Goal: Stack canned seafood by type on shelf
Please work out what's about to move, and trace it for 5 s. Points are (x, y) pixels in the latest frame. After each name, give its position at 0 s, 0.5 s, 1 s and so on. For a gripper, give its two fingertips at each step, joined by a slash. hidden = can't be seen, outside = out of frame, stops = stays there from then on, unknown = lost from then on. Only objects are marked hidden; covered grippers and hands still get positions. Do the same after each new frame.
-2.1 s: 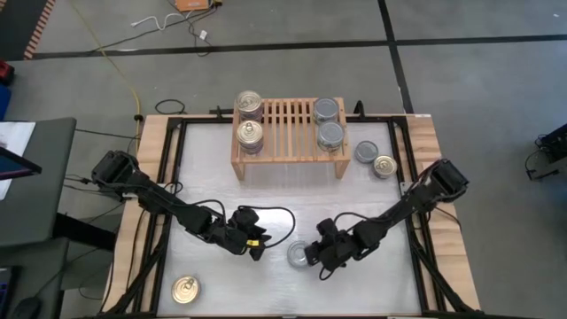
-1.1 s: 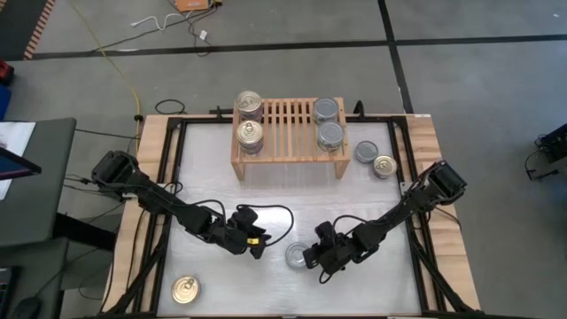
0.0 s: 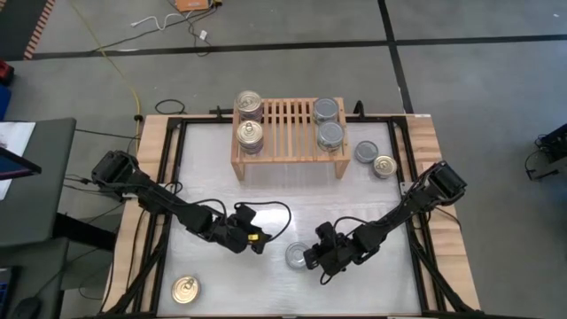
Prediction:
robot's left gripper: (263, 230)/(271, 236) (267, 240)/(276, 247) (274, 249)/(284, 252) (285, 261)/(294, 263) (285, 261)/(295, 262) (289, 259)/(299, 261) (290, 259)/(297, 260) (290, 258)/(296, 259) (290, 258)/(296, 259) stops
robot's right gripper: (309, 252)/(311, 251) (310, 251)/(312, 250) (309, 250)/(312, 249) (311, 251)/(312, 250) (311, 250)/(312, 250) (311, 251)/(311, 250) (311, 251)/(311, 250) (310, 251)/(310, 251) (309, 252)/(312, 250) (327, 245)/(333, 240) (353, 251)/(357, 246)

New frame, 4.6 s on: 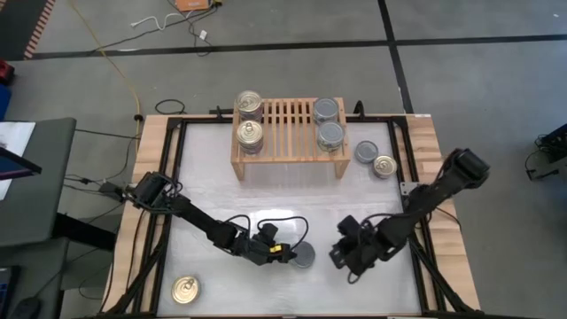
silver can: (302, 254) (303, 253) (308, 245) (315, 231) (320, 215) (312, 188) (305, 161) (300, 146) stops
robot's left gripper: (291, 255)/(296, 256) (292, 253)/(297, 254) (294, 250)/(299, 249) (304, 241)/(307, 241) (311, 218)/(314, 217) (297, 183)/(301, 182) (293, 160)/(297, 158) (289, 149)/(292, 147) (286, 147)/(290, 144) (284, 149)/(290, 147) (292, 150)/(298, 147)
robot's right gripper: (334, 245)/(339, 240) (353, 253)/(358, 249) (356, 271)/(359, 266) (356, 270)/(358, 265) (352, 267)/(355, 262) (345, 258)/(349, 253) (341, 248)/(345, 244) stops

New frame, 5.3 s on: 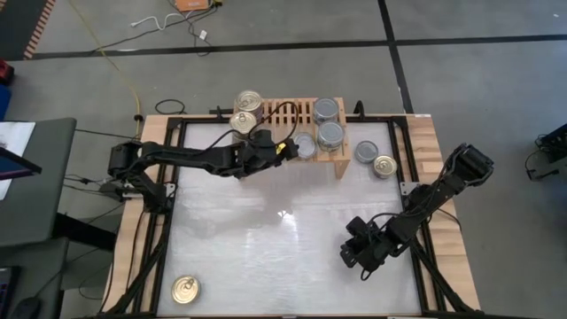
robot's left gripper: (292, 148)/(298, 145) (289, 145)/(297, 142) (293, 140)/(302, 139) (292, 127)/(301, 130) (247, 100)/(257, 102) (211, 108)/(222, 108) (206, 121)/(218, 123) (210, 124)/(222, 126) stops
robot's right gripper: (342, 247)/(346, 243) (342, 247)/(346, 243) (341, 247)/(346, 243) (341, 247)/(346, 243) (340, 243)/(344, 240) (337, 236)/(342, 234) (332, 230)/(337, 229) stops

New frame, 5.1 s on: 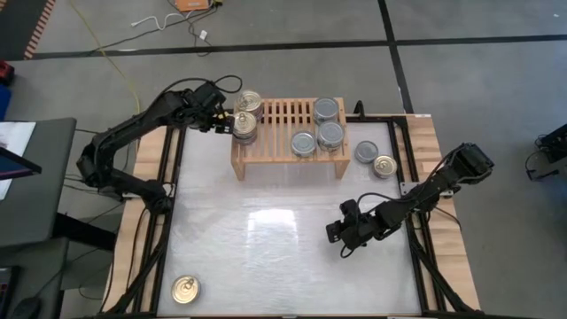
stack of gold pull-tab cans: (245, 128) (245, 128) (245, 128) (252, 128) (269, 131) (276, 132) (276, 132) (276, 132) (276, 132) (277, 131) (275, 127)
robot's left gripper: (210, 124)/(222, 126) (210, 124)/(222, 126) (211, 124)/(223, 125) (224, 125)/(236, 126) (250, 126)/(261, 127) (235, 120)/(245, 123) (222, 140)/(229, 148) (218, 152)/(223, 160) stops
robot's right gripper: (330, 228)/(335, 227) (330, 228)/(335, 227) (329, 227)/(334, 226) (329, 227)/(334, 225) (329, 227)/(334, 226) (329, 227)/(334, 225) (333, 203)/(334, 202) (302, 153)/(302, 153) (275, 143)/(275, 143) (280, 126)/(280, 126) (277, 128)/(277, 127)

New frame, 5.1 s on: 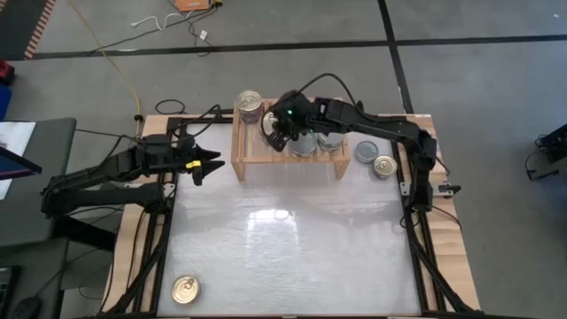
stack of gold pull-tab cans: (275, 127) (277, 116) (280, 108) (279, 107) stops
robot's right gripper: (277, 125)/(277, 125) (282, 115)/(282, 115) (284, 104)/(284, 104) (280, 103)/(280, 103) (279, 107)/(279, 107) (277, 103)/(277, 103) (277, 100)/(277, 100) (283, 95)/(284, 94) (301, 108)/(302, 108) (303, 120)/(303, 119) (311, 123)/(311, 122)

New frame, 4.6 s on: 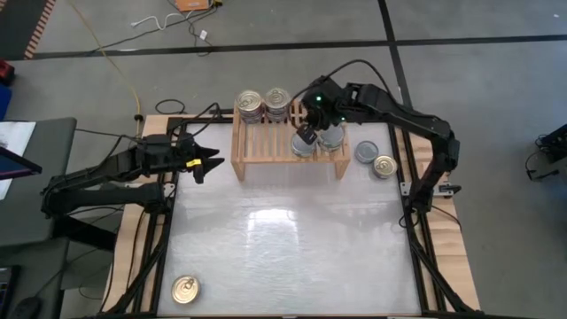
robot's right gripper: (305, 120)/(306, 119) (310, 123)/(311, 122) (318, 113)/(319, 113) (327, 109)/(328, 109) (334, 103)/(334, 103) (332, 100)/(332, 99) (335, 101)/(336, 101) (336, 103)/(337, 102) (331, 95)/(331, 95) (318, 107)/(319, 107) (311, 127)/(311, 126)

